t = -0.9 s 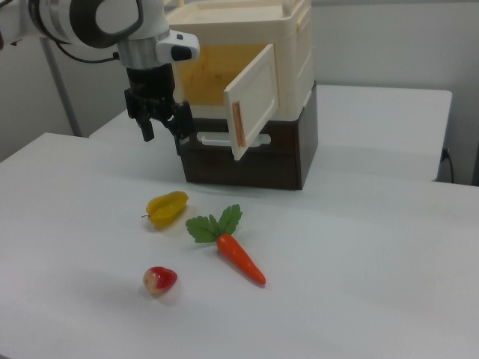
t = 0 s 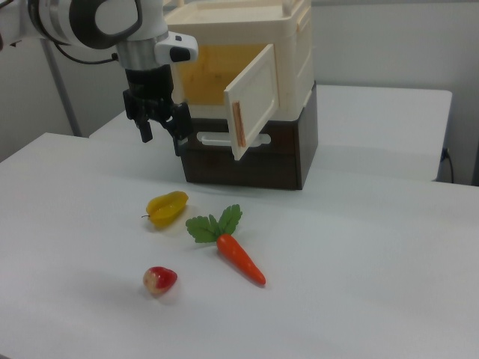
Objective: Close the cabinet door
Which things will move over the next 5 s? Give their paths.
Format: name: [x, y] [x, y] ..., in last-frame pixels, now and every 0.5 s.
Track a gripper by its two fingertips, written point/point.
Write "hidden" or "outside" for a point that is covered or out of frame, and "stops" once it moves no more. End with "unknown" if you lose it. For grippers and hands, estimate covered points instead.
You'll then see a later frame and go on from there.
cream cabinet door with orange handle: [251, 99] [251, 99] [251, 99] [251, 99] [251, 99] [251, 99] [249, 99] [237, 96] [226, 93] [226, 87] [226, 80]
black robot gripper: [147, 141]/[180, 155] [157, 152]/[169, 157] [180, 150]/[187, 153] [204, 147]/[210, 149] [233, 145]/[239, 147] [262, 145]/[268, 147] [267, 139]/[272, 141] [246, 127]/[251, 129] [227, 116]/[231, 118] [217, 108]/[221, 110] [208, 100]/[212, 101]

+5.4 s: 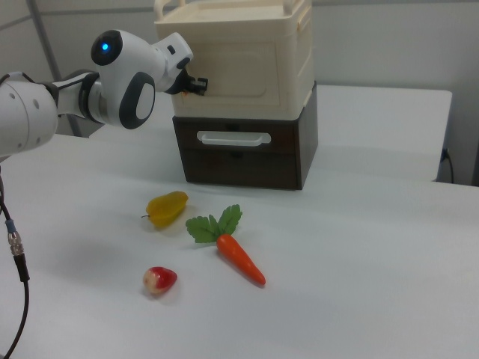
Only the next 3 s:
black robot gripper: [199, 93]/[203, 94] [193, 109]/[198, 111] [187, 126]/[192, 128] [177, 142]/[185, 145] [148, 157]/[172, 164] [123, 170]/[161, 181] [126, 172]/[165, 183]

